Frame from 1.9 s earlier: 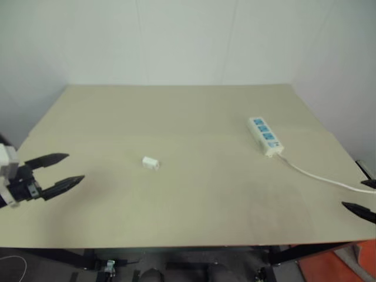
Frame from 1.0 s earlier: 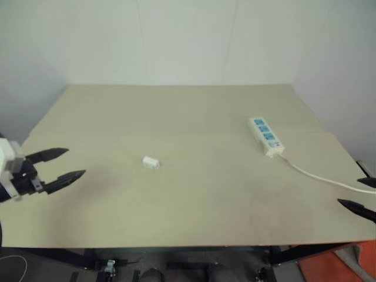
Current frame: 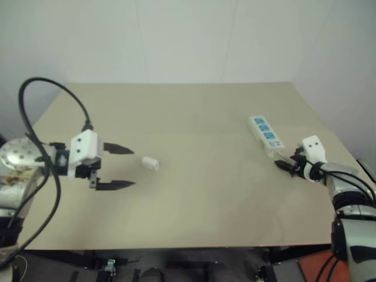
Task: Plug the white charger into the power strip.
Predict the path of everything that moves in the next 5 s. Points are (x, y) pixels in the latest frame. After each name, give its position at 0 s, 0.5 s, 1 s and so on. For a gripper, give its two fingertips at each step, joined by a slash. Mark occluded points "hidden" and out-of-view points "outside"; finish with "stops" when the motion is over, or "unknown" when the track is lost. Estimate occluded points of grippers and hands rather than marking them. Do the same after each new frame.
white power strip with blue sockets: (266, 136) (261, 136) (240, 148) (236, 151) (236, 151) (235, 151) (232, 153) (226, 175) (223, 179) (220, 177) (218, 177)
left gripper: (135, 153)/(136, 183) (139, 156)/(140, 186) (143, 156)/(144, 186) (146, 158)/(146, 187) (147, 157)/(147, 187) (148, 157)/(148, 187) (151, 156)/(151, 186) (155, 143)/(157, 164) (154, 150)/(156, 167) (150, 158)/(149, 170) (154, 156)/(152, 165)
right gripper: (289, 157)/(274, 162) (278, 159)/(274, 160) (261, 170)/(252, 178) (259, 162)/(240, 172) (253, 160)/(234, 167) (251, 159)/(231, 165) (251, 161)/(232, 169) (250, 176)/(238, 192) (247, 178)/(236, 196) (244, 176)/(233, 195) (243, 176)/(232, 194)

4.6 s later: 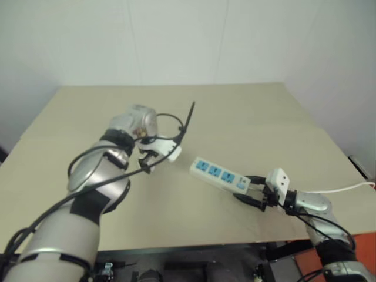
white charger: (146, 164) (151, 158) (157, 151) (170, 136) (178, 148) (186, 161) (193, 171) (195, 177) stops
white power strip with blue sockets: (220, 177) (218, 176) (216, 176) (208, 177) (200, 180) (191, 182) (184, 184) stops
left gripper: (149, 160)/(147, 170) (155, 155)/(154, 164) (161, 149)/(160, 158) (177, 133)/(175, 145) (184, 143)/(183, 154) (191, 154)/(191, 164) (197, 162)/(199, 172) (200, 168)/(201, 178) stops
right gripper: (244, 176)/(233, 194) (242, 176)/(231, 194) (241, 175)/(230, 193) (232, 174)/(223, 193) (223, 175)/(217, 194) (214, 175)/(210, 196) (207, 176)/(204, 197) stops

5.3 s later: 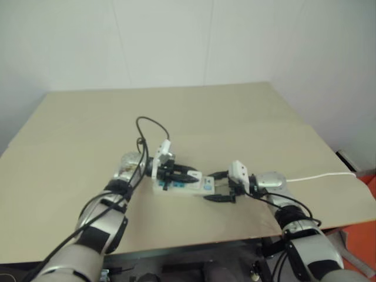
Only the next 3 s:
white charger: (193, 180) (193, 182) (193, 183) (193, 183) (204, 185) (210, 184) (210, 184)
white power strip with blue sockets: (184, 184) (184, 185) (184, 186) (184, 186) (194, 187) (200, 187) (200, 187)
left gripper: (198, 171)/(199, 180) (197, 173)/(199, 183) (196, 174)/(196, 188) (186, 168)/(185, 189) (149, 162)/(149, 187) (128, 164)/(130, 191) (125, 156)/(132, 179)
right gripper: (207, 176)/(203, 197) (207, 177)/(204, 198) (207, 177)/(204, 199) (207, 177)/(203, 199) (223, 177)/(224, 202) (269, 184)/(269, 212) (276, 192)/(271, 220)

